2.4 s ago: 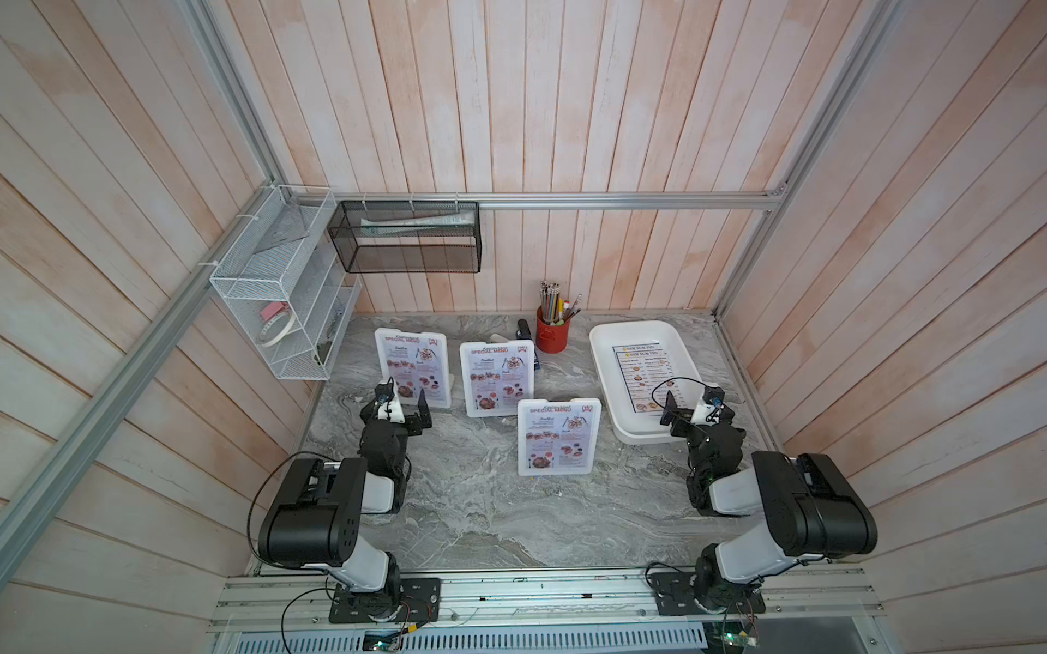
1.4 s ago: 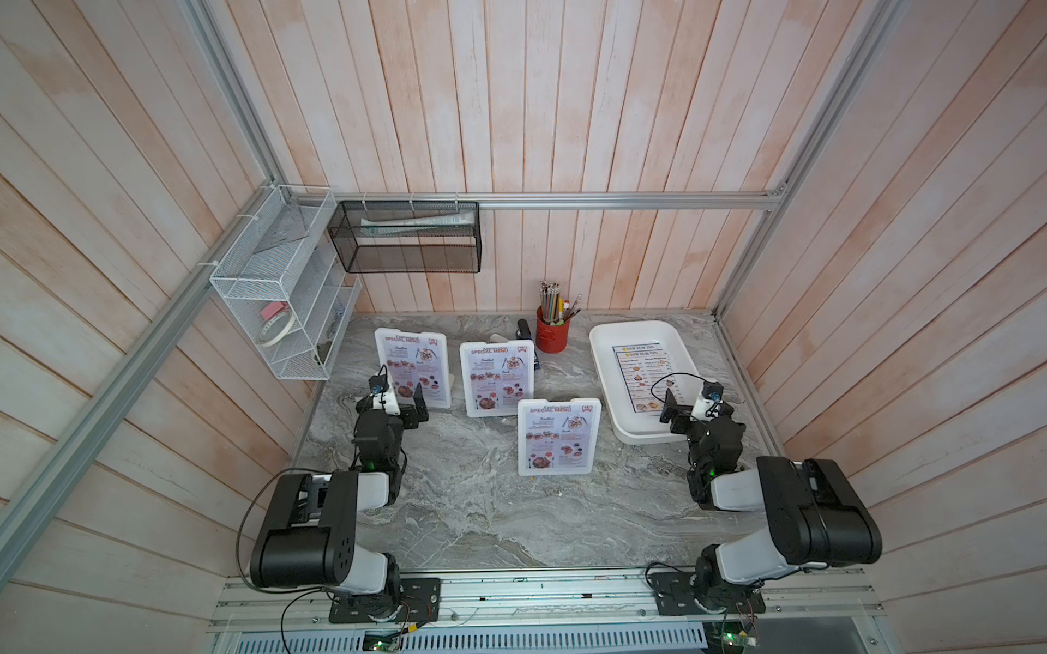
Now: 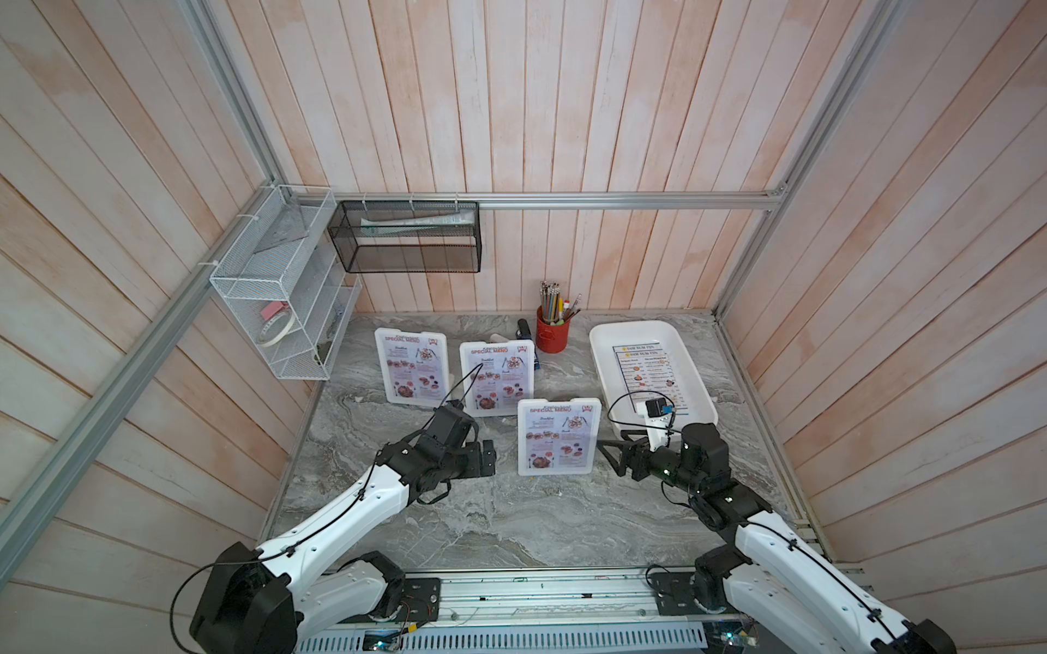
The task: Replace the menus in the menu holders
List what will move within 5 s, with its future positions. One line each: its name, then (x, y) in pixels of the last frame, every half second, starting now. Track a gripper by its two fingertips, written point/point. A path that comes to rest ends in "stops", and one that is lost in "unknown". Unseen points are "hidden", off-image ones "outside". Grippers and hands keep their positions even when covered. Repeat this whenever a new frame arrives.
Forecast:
robot's left gripper: (454, 459)/(494, 456) (482, 462)/(520, 464) (492, 448)/(528, 443) (492, 438)/(529, 430) (486, 435)/(524, 428) (474, 447)/(513, 440) (465, 454)/(504, 446) stops
robot's right gripper: (599, 442)/(621, 434) (585, 439)/(606, 429) (566, 454)/(583, 441) (564, 462)/(579, 449) (590, 404)/(605, 397) (580, 378)/(587, 376) (554, 387)/(560, 385) (549, 395)/(555, 392) (551, 398)/(556, 396) stops

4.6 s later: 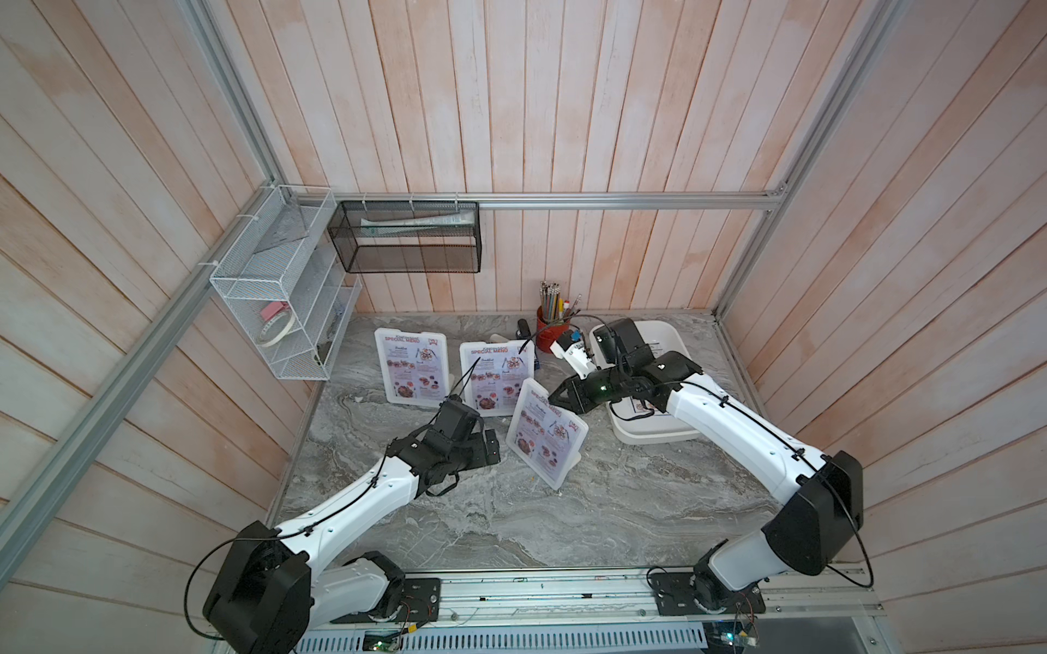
pink special menu sheet: (546, 435) (546, 435) (546, 431) (547, 419) (534, 394) (510, 363) (452, 452) (460, 490) stops
robot's left gripper: (458, 454)/(497, 446) (458, 453)/(497, 445) (458, 453)/(497, 445) (457, 453)/(496, 444) (445, 424)/(485, 413) (381, 393)/(420, 370) (354, 402)/(392, 376) (357, 410)/(395, 385) (419, 395)/(460, 384) (465, 442)/(506, 440) (504, 464)/(542, 467)
robot's right gripper: (549, 401)/(553, 399) (550, 404)/(553, 402) (550, 403)/(551, 402) (551, 391)/(551, 390) (561, 346)/(561, 346) (496, 361)/(496, 360) (454, 428)/(454, 428) (459, 437)/(463, 431) (495, 360)/(508, 347) (571, 415)/(591, 405) (573, 438)/(597, 430)

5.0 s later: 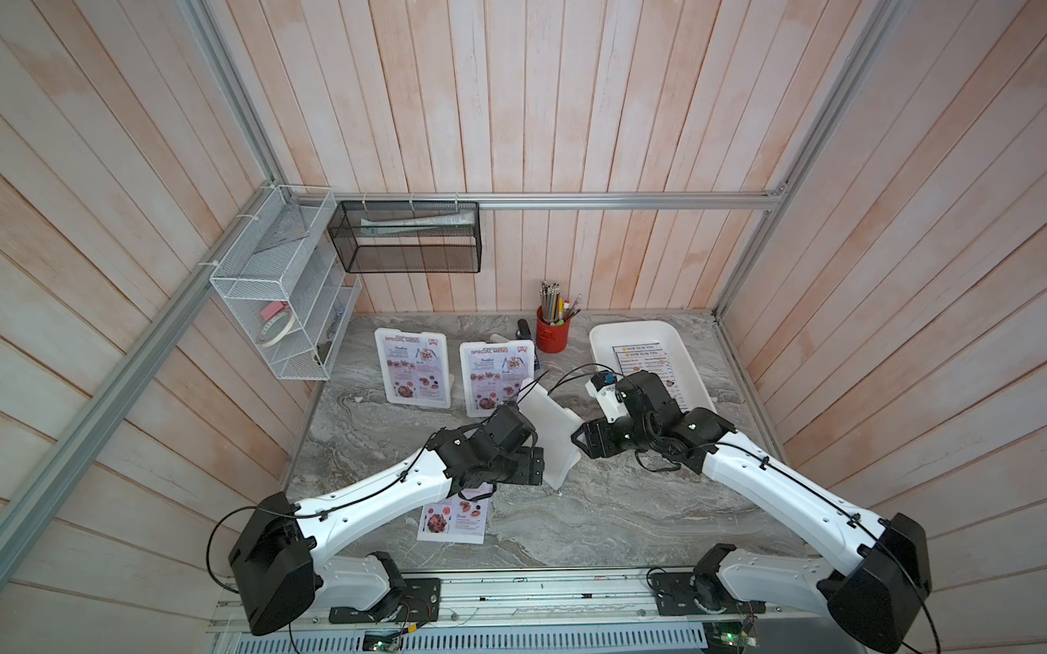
robot's left gripper: (504, 464)/(542, 466) (512, 453)/(549, 450) (500, 448)/(538, 444) (480, 454)/(519, 451) (479, 442)/(518, 439) (478, 436)/(517, 432) (479, 434)/(517, 430) (479, 434)/(517, 430) (483, 431)/(521, 428) (511, 437)/(550, 439) (514, 439)/(553, 443)
robot's right gripper: (573, 438)/(597, 430) (584, 412)/(608, 406) (624, 383)/(648, 383) (660, 389)/(683, 399) (659, 385)/(684, 395) (645, 384)/(665, 393) (650, 374)/(669, 382) (647, 379)/(662, 387) (638, 382)/(651, 390) (634, 375)/(651, 382) (647, 421)/(668, 428)

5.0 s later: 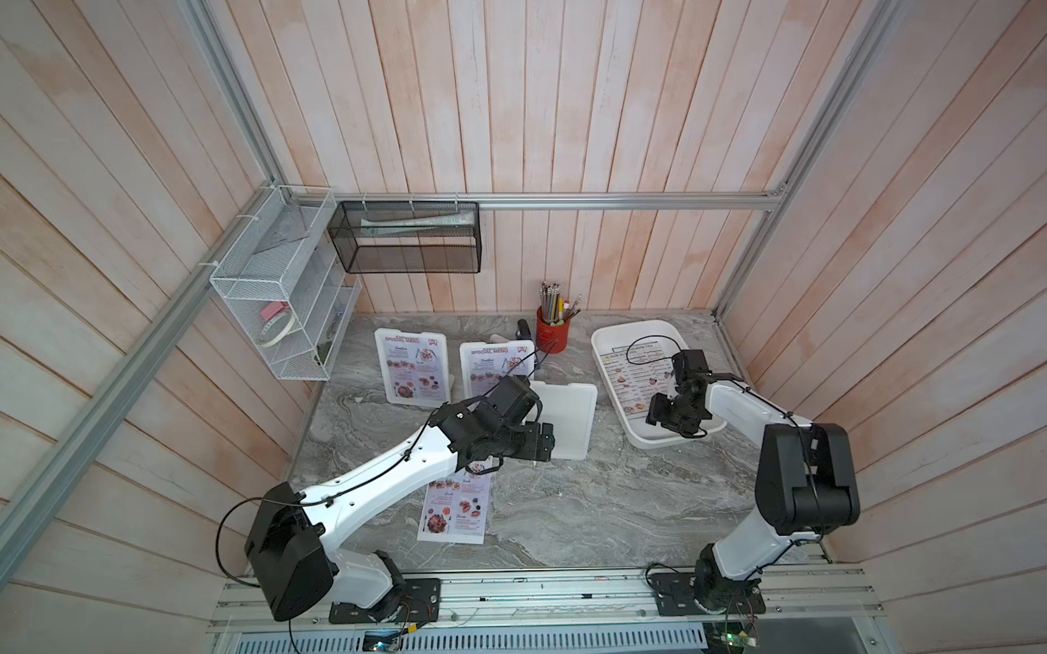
white plastic tray: (658, 383) (674, 415) (679, 425) stops
dim sum menu sheet: (640, 381) (654, 412) (658, 421) (657, 420) (656, 420) stops
robot's left gripper: (514, 439)/(553, 443) (551, 421)/(588, 429) (591, 462)/(628, 476) (607, 473)/(642, 485) (611, 472)/(647, 481) (615, 450)/(651, 456) (620, 443)/(651, 448) (621, 439)/(646, 442) (617, 440)/(637, 441) stops
robot's right gripper: (647, 421)/(668, 428) (658, 467)/(681, 478) (668, 422)/(690, 437) (663, 408)/(682, 421) (655, 410)/(672, 421) (651, 410)/(667, 421) (646, 414)/(657, 423) stops

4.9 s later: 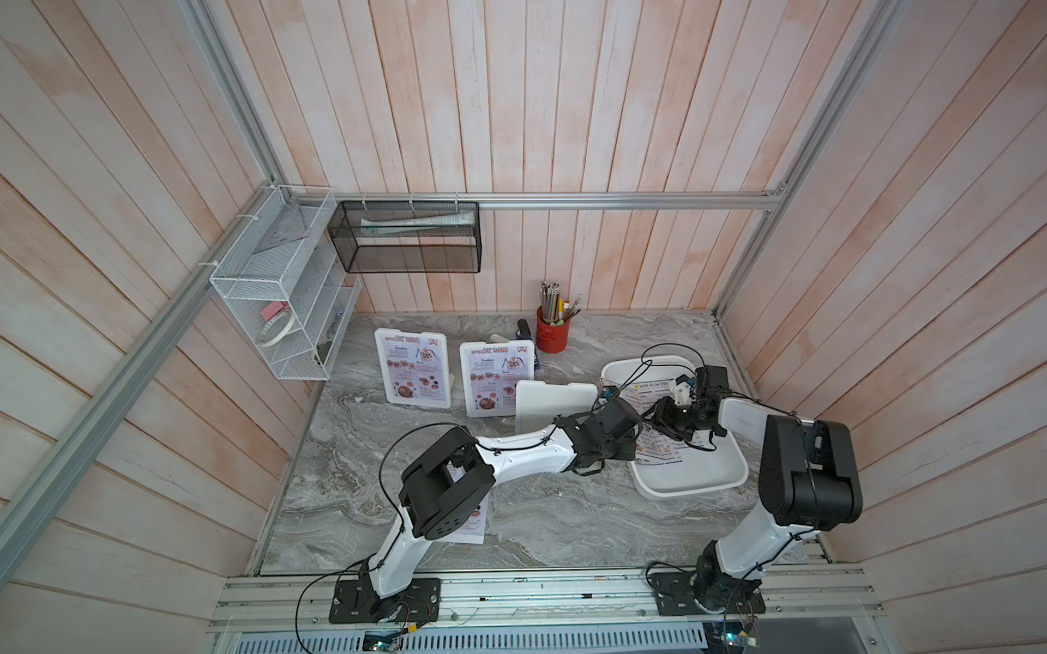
dim sum menu sheet: (648, 420) (649, 422) (658, 423) (636, 383) (594, 360) (594, 364) (603, 357) (602, 368) (600, 362) (616, 369) (626, 378)
robot's left gripper: (623, 441)/(630, 441) (631, 438)/(633, 438) (652, 436)/(653, 436) (631, 380)/(631, 380) (590, 352)/(590, 352) (588, 361)/(588, 361) (588, 367)/(588, 367) (589, 360)/(589, 361) (595, 354)/(595, 354) (607, 361)/(607, 361) (604, 380)/(604, 381)
robot's right gripper: (641, 419)/(652, 427) (641, 417)/(654, 427) (659, 364)/(674, 374) (661, 336)/(671, 348) (629, 337)/(632, 353) (612, 340)/(611, 360) (616, 333)/(611, 353) (622, 344)/(620, 364) (626, 365)/(623, 386) (632, 353)/(623, 373) (649, 343)/(636, 360)

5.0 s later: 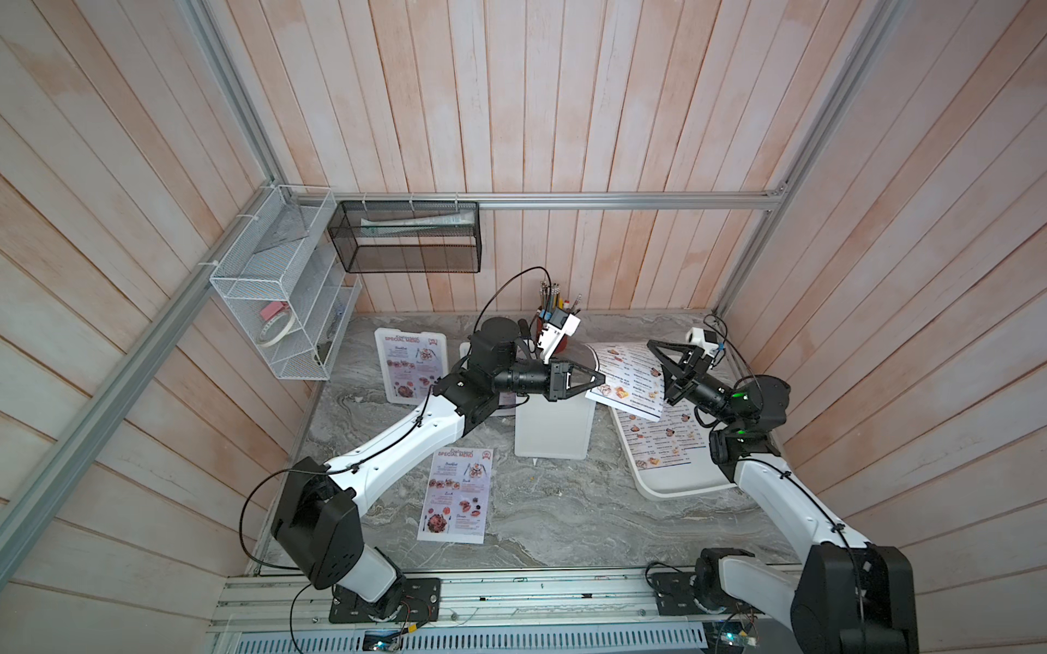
dim sum menu sheet: (627, 378) (622, 381) (613, 385) (609, 387) (610, 386) (619, 366) (611, 346) (609, 338) stops
robot's left gripper: (604, 380)/(604, 380) (590, 400)/(591, 400) (578, 408)/(578, 408) (575, 405)/(575, 405) (574, 404)/(575, 404) (550, 397)/(563, 396) (514, 410)/(523, 409) (512, 409)/(517, 409) (520, 403)/(530, 403) (504, 396)/(522, 396) (504, 388)/(521, 388)
robot's right gripper: (649, 343)/(636, 360) (652, 346)/(643, 354) (645, 350)/(643, 353) (636, 354)/(635, 359) (631, 358)/(631, 359) (633, 353)/(633, 353) (625, 322)/(625, 322) (622, 323)/(622, 323) (613, 316)/(613, 316) stops

